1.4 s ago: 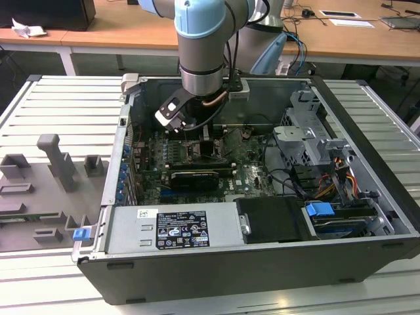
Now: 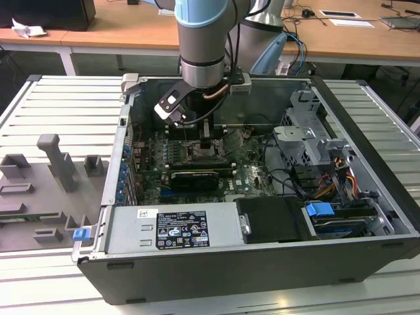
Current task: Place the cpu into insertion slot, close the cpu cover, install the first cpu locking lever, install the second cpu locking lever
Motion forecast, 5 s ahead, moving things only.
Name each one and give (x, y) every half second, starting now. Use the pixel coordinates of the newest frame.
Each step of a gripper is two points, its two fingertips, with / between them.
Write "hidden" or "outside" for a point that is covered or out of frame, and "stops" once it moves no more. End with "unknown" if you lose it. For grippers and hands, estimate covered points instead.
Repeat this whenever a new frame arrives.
gripper: (206, 152)/(206, 147) (206, 149)/(206, 149) (206, 147)/(206, 147) (206, 144)/(206, 144) (207, 141)/(207, 141) (209, 141)/(209, 140) (210, 141)/(210, 141) stops

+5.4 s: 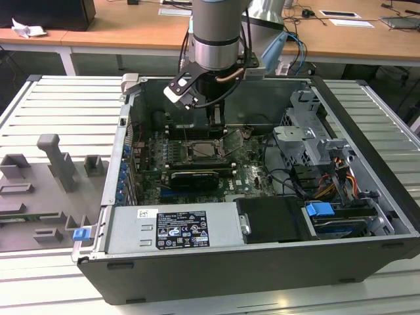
gripper: (214, 139)/(214, 138) (215, 138)/(215, 138) (216, 133)/(216, 133) (218, 132)/(218, 132) (225, 132)/(225, 132) (231, 133)/(231, 133) (235, 133)/(235, 133) (238, 133)/(237, 133) (240, 134)/(240, 133) (242, 134)/(242, 133) (244, 134)/(244, 133)

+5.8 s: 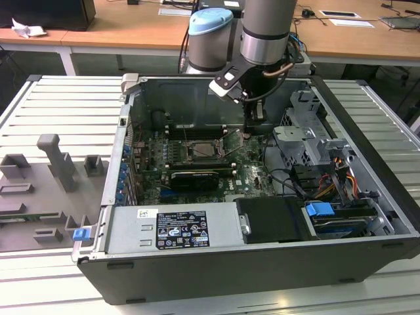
metal cpu cover: (231, 143) (231, 143) (231, 143) (230, 143) (229, 142) (227, 141) (225, 140) (224, 140) stops
gripper: (249, 134)/(248, 134) (251, 135)/(251, 134) (251, 138)/(251, 138) (250, 141)/(250, 141) (244, 142)/(244, 142) (242, 142)/(242, 142) (240, 142)/(239, 142) (238, 142)/(238, 142) stops

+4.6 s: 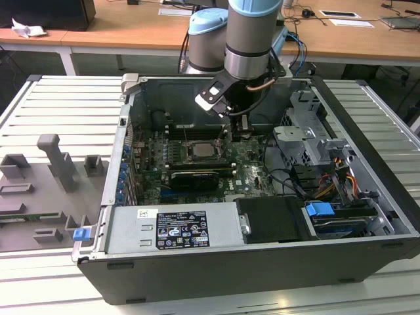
metal cpu cover: (222, 139) (221, 139) (221, 139) (221, 139) (220, 139) (220, 139) (220, 139) (219, 139) (213, 144) (207, 148) (204, 150)
gripper: (235, 142)/(235, 142) (234, 143)/(234, 142) (234, 143)/(233, 142) (232, 143)/(232, 142) (231, 143)/(231, 142) (231, 143)/(231, 142) (230, 143)/(230, 142) (229, 143)/(229, 142) (227, 143)/(227, 143) (225, 143)/(225, 143) (221, 144)/(221, 143)

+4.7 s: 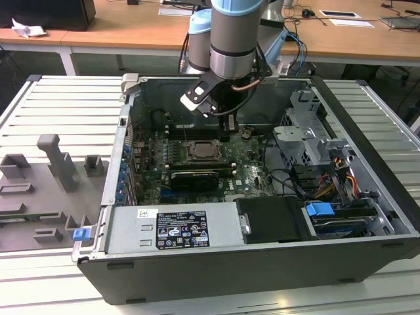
gripper: (224, 143)/(224, 143) (220, 144)/(220, 144) (216, 146)/(216, 146) (211, 146)/(211, 146) (209, 146)/(209, 146) stops

